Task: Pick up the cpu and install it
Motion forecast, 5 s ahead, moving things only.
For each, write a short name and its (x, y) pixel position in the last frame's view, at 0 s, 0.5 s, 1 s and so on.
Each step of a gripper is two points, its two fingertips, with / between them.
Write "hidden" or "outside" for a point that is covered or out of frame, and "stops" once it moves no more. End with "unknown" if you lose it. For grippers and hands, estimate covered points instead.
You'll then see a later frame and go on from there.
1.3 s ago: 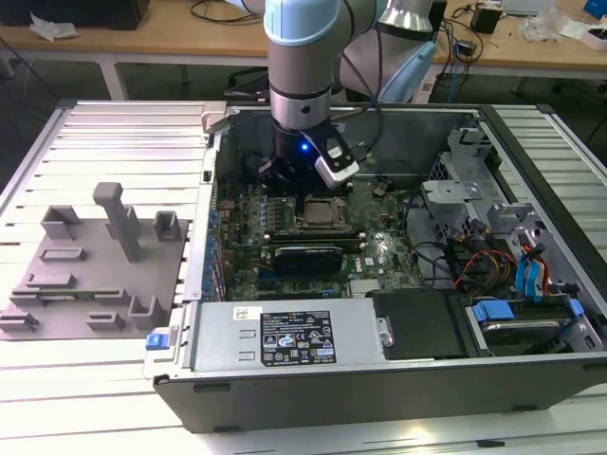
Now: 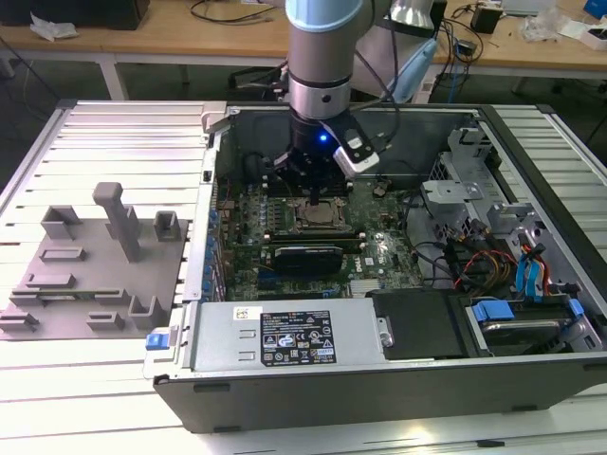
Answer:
gripper: (317, 203)/(316, 203) (320, 209)/(319, 209) (321, 203)/(320, 203) (321, 203)/(320, 203) (321, 203)/(320, 203) (321, 202)/(320, 202) (322, 194)/(321, 194) (322, 190)/(322, 190) (305, 190)/(304, 190) (285, 190)/(284, 190) (280, 190)/(279, 191)

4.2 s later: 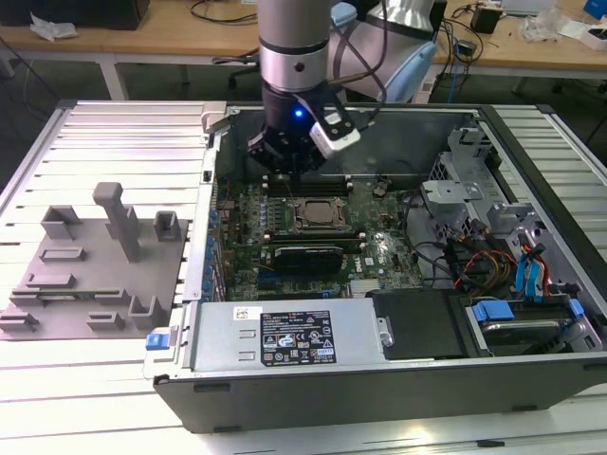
metal socket lever: (288, 189) (288, 189) (288, 189) (289, 189) (290, 188) (291, 188) (291, 188) (294, 188) (305, 189) (314, 190) (314, 190)
gripper: (294, 190)/(294, 190) (284, 190)/(284, 190) (277, 190)/(276, 190) (274, 182)/(274, 182) (273, 174)/(272, 174) (272, 173)/(272, 173) (276, 175)/(275, 175) (290, 176)/(290, 176) (302, 176)/(301, 176) (305, 176)/(304, 176) (306, 178)/(306, 178)

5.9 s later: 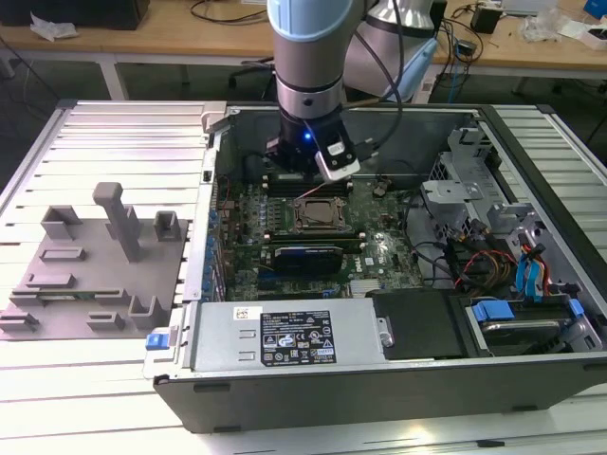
gripper: (309, 185)/(309, 185) (311, 188)/(311, 188) (312, 186)/(311, 186) (312, 189)/(311, 189) (313, 191)/(313, 191) (315, 190)/(315, 190) (317, 191)/(317, 191) (318, 190)/(318, 190) (318, 190)/(318, 190) (320, 195)/(320, 195) (325, 196)/(324, 196)

